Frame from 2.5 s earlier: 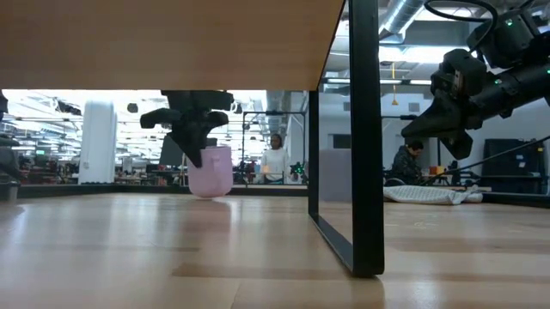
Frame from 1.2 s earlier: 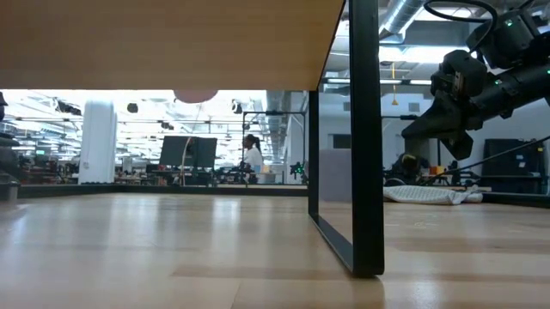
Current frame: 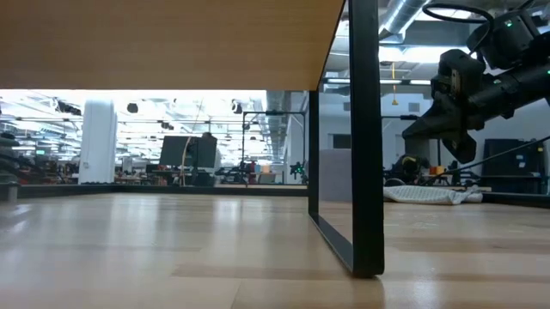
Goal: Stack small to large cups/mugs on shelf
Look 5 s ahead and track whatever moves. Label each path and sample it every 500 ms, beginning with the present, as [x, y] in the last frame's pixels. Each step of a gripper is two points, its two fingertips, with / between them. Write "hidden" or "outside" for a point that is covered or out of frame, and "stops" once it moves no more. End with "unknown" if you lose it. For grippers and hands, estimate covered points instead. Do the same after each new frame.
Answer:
robot's right gripper: [404, 134]/[404, 134] [406, 138]/[406, 138] [412, 148]/[412, 148] stops

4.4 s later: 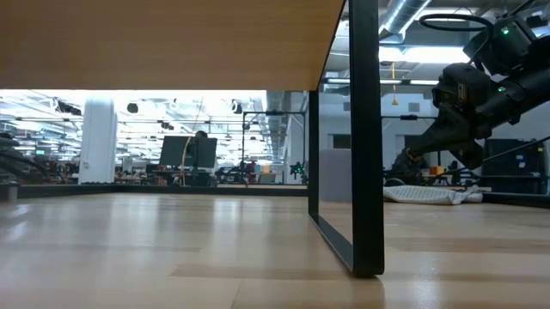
robot's left gripper: outside outside outside outside outside outside [102, 20]/[110, 10] [93, 41]/[103, 29] [100, 24]/[109, 6] outside outside

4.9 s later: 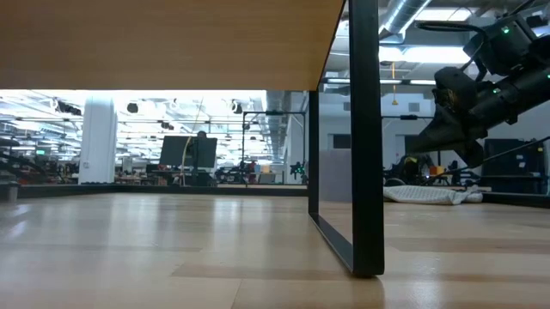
robot's left gripper: outside [131, 8]/outside [130, 42]/[127, 20] [131, 49]/[128, 27] [131, 49]/[129, 31] [125, 57]/[131, 46] stops
robot's right gripper: [408, 148]/[409, 149] [407, 145]/[407, 147] [403, 138]/[403, 139] [397, 125]/[397, 126] [381, 60]/[381, 61] [362, 76]/[363, 77] [342, 79]/[343, 81] [340, 103]/[344, 107] [340, 102]/[345, 108] [350, 113]/[352, 116] [336, 122]/[337, 124]

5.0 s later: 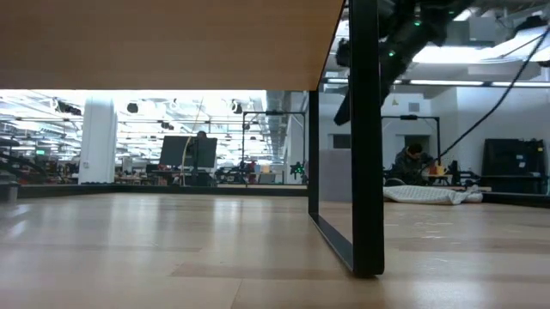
lavender mug: [338, 175] [338, 175] [338, 175] [339, 175] [331, 170] [320, 162] [299, 147] [269, 147] [244, 152] [242, 163] [241, 166]
robot's left gripper: [123, 59]/[130, 47] [122, 62]/[130, 52] [122, 64]/[130, 55] [122, 67]/[129, 57] [122, 67]/[129, 57] [122, 67]/[130, 57] [122, 67]/[130, 57] [122, 69]/[129, 59] stops
robot's right gripper: [336, 122]/[337, 124] [333, 145]/[334, 145] [339, 153]/[340, 153] [335, 158]/[335, 159] [331, 154]/[331, 154] [317, 138]/[317, 138] [302, 123]/[302, 123] [266, 125]/[266, 125] [245, 128]/[245, 128] [243, 139]/[243, 140] [241, 140]/[241, 140]

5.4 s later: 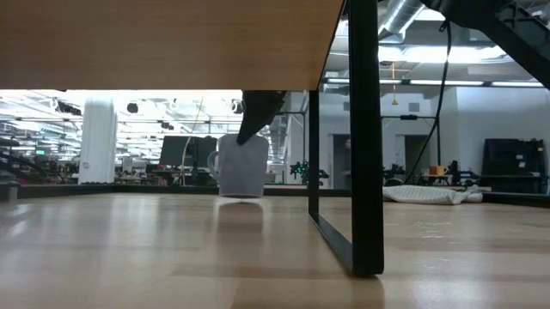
robot's right gripper: [241, 140]/[241, 140] [240, 139]/[240, 140] [239, 146]/[239, 146] [231, 149]/[231, 149] [229, 148]/[228, 150] [228, 149]/[228, 152] [221, 122]/[221, 127] [227, 91]/[227, 97] [256, 43]/[256, 48] [286, 26]/[285, 32] [255, 33]/[256, 36]

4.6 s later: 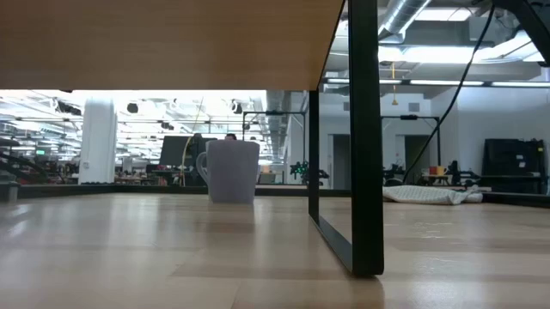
robot's left gripper: [125, 73]/[128, 62] [125, 73]/[128, 62] [125, 73]/[128, 62] [125, 72]/[129, 61] [125, 72]/[129, 61] [125, 72]/[129, 61] [125, 72]/[129, 61] [125, 72]/[129, 62] [125, 71]/[129, 60] [127, 61]/[131, 45] [128, 53]/[131, 37]
robot's right gripper: [287, 26]/[286, 31] [255, 47]/[255, 49] [275, 44]/[275, 46] [309, 47]/[309, 49] [349, 59]/[349, 61] [383, 71]/[383, 73] [398, 78]/[398, 80] [404, 84]/[404, 86] stops

